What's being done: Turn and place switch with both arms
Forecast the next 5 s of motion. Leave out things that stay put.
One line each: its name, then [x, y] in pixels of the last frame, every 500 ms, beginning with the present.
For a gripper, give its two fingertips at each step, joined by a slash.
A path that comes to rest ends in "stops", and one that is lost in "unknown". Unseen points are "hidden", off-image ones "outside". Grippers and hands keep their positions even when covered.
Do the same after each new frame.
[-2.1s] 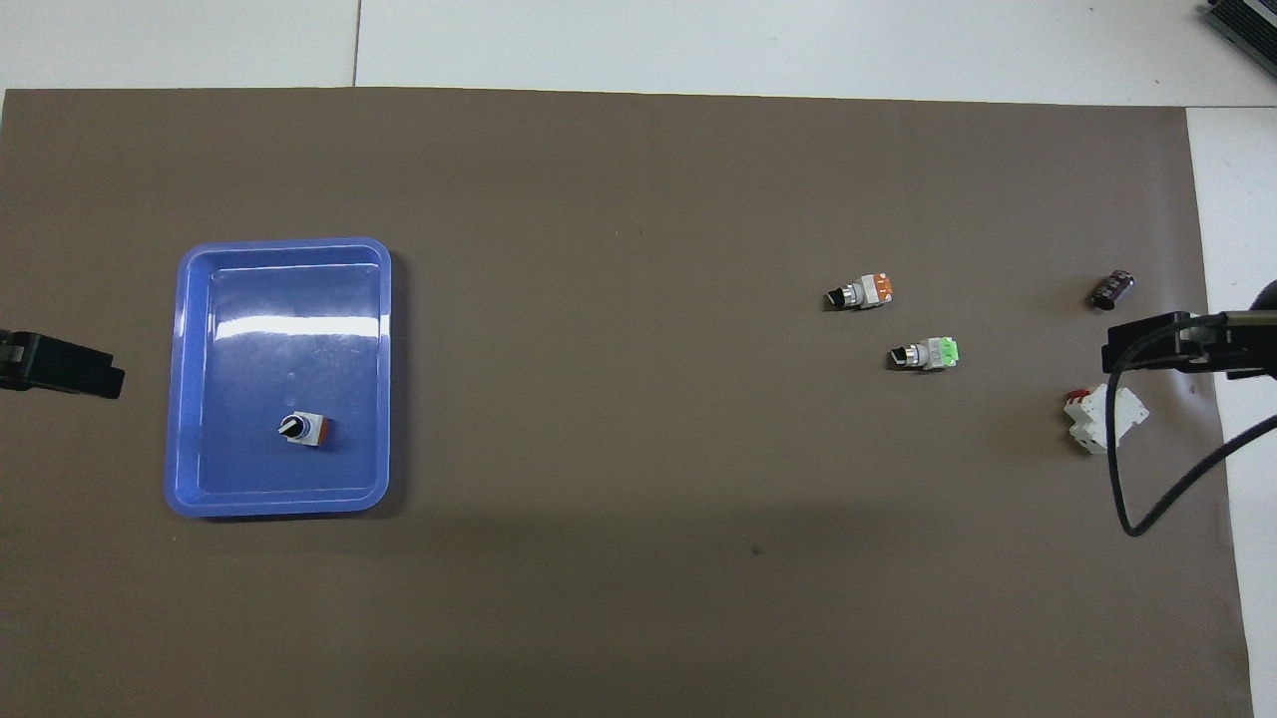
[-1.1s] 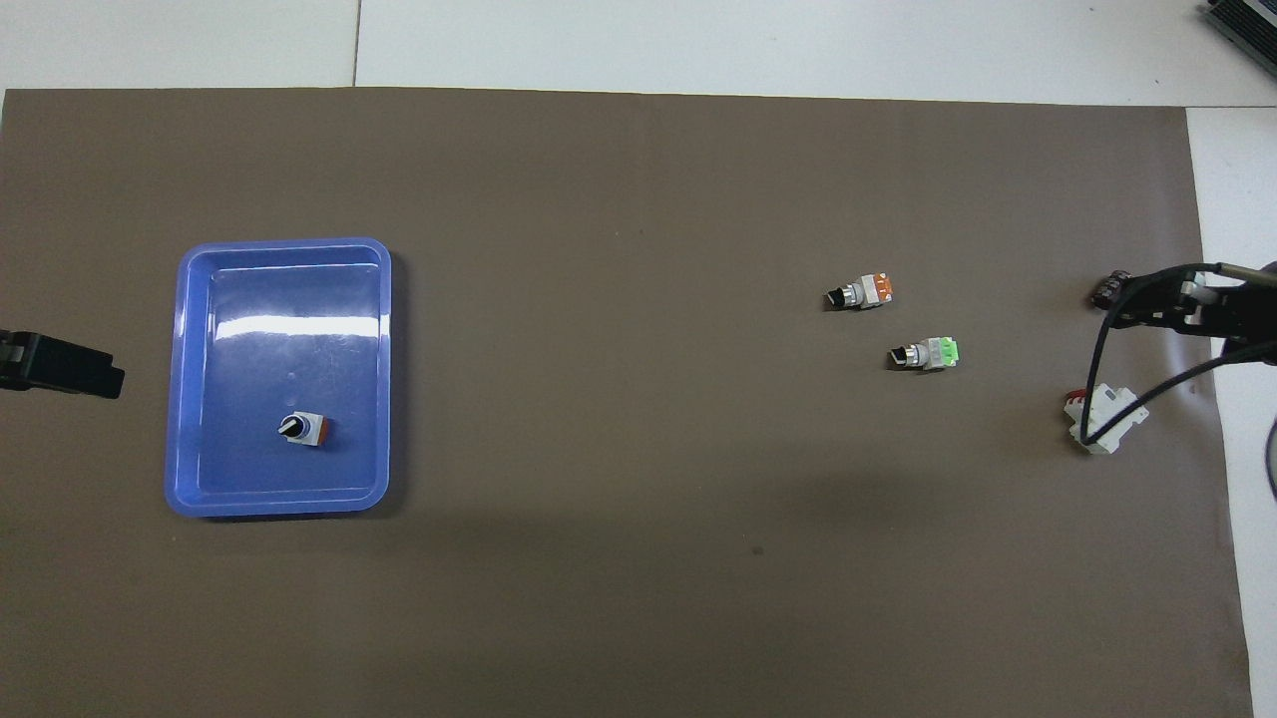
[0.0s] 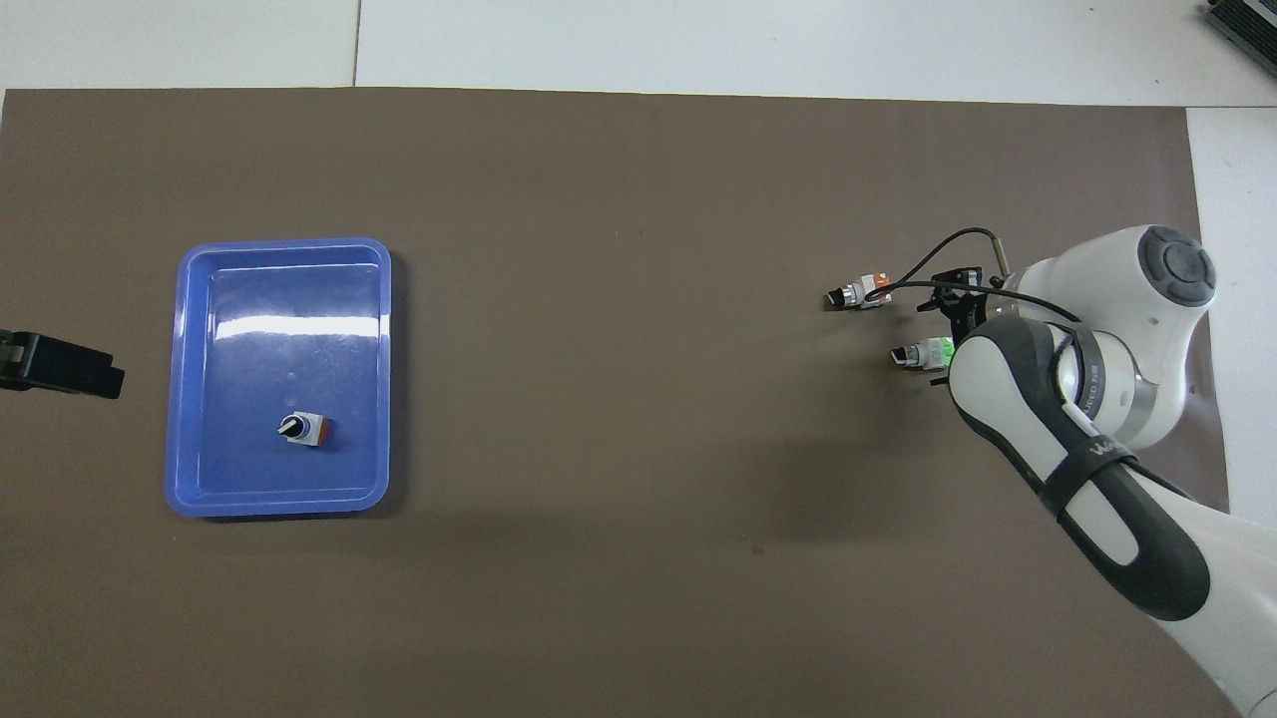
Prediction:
selector switch with green block: [926, 355] [926, 355] [923, 350] [889, 337] [750, 341] [566, 352] [542, 360] stops
robot's left gripper: [105, 382]/outside [105, 382]/outside [107, 383]/outside [124, 380]/[16, 376] [245, 332]/[170, 369] [411, 305]/[348, 383] [485, 267]/[445, 363] [517, 333]/[498, 373] [503, 343]/[485, 382] stops
robot's right gripper: [937, 379]/[924, 312] [935, 385]/[926, 323] [930, 365]/[925, 336] [908, 351]/[900, 316] [725, 366]/[722, 320] [555, 379]/[557, 328] [542, 388]/[544, 337] [539, 388]/[541, 337] stops

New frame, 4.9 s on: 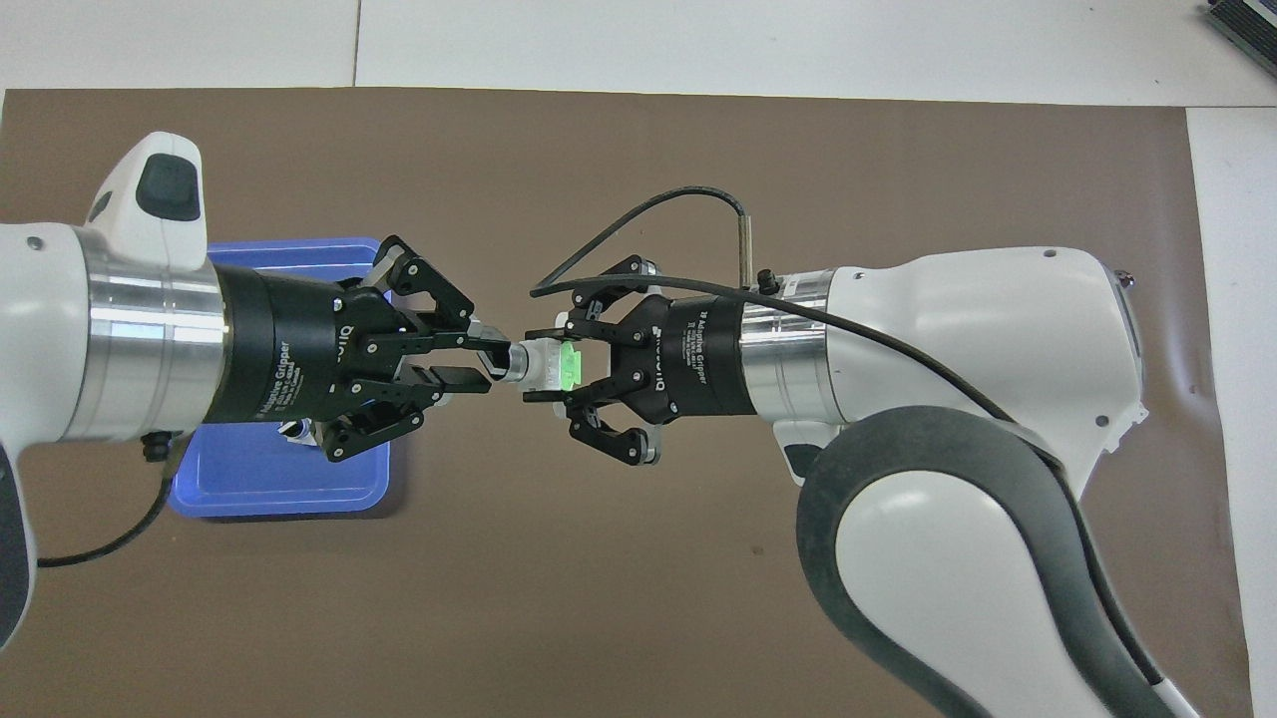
robot's left gripper: [497, 339]/[480, 377] [502, 349]/[487, 382] [498, 359]/[492, 370] [492, 364]/[485, 372] [486, 359]/[478, 365] [484, 362]/[475, 365] [479, 369]/[470, 365] stops

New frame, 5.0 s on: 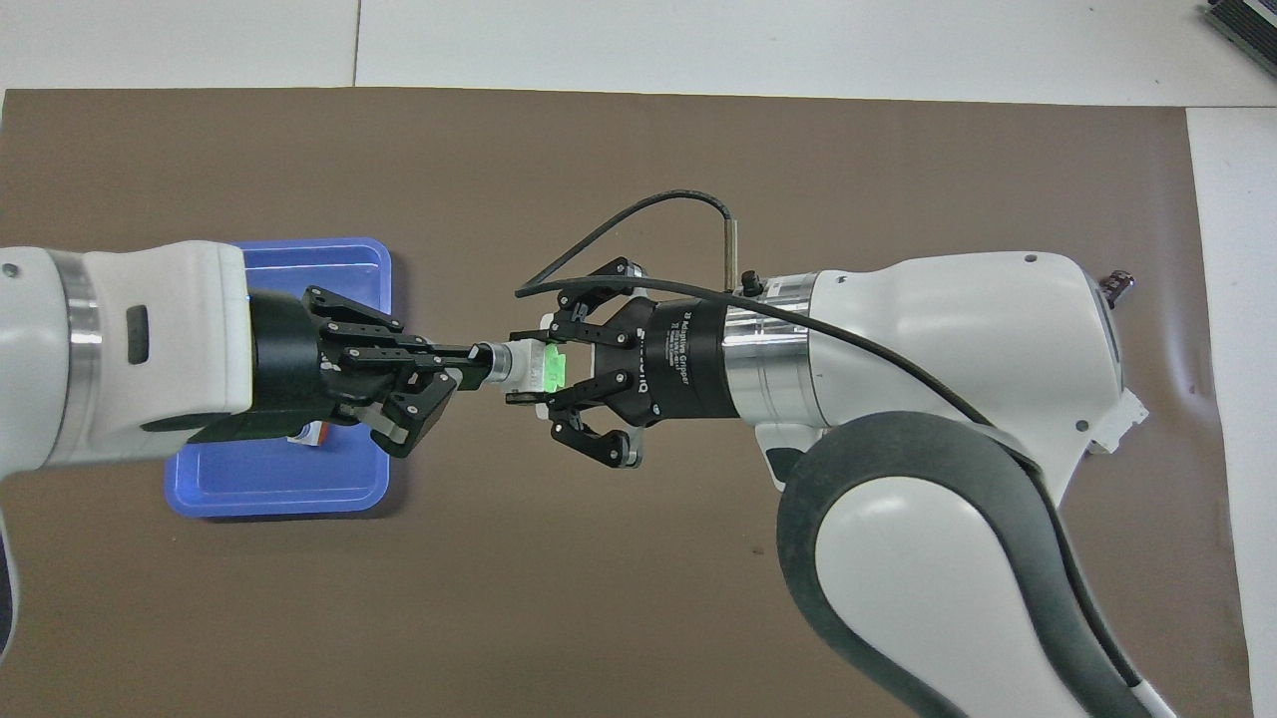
selector switch with green block: [517, 365] [453, 355] [387, 368] [312, 368] [290, 356] [289, 349] [304, 356] [321, 382] [337, 416] stops
robot's left gripper: [474, 371]/[467, 363] [412, 360]/[405, 352] [352, 370]/[345, 362] [276, 379]/[268, 372] [243, 364]/[235, 359] [264, 351]/[257, 347] [282, 358]/[275, 354] [305, 368]/[270, 346] [309, 387]/[237, 354] [236, 373]/[143, 353] [164, 283]/[53, 272]
robot's right gripper: [517, 396]/[520, 345] [544, 410]/[546, 328] [596, 450]/[586, 332] [745, 378]/[710, 279] [972, 316]/[902, 253] [1187, 308]/[1088, 284] [1236, 351]/[1121, 334] [1253, 376]/[1133, 361] [1264, 365]/[1144, 359] [1257, 373]/[1138, 368] [1252, 373]/[1133, 369]

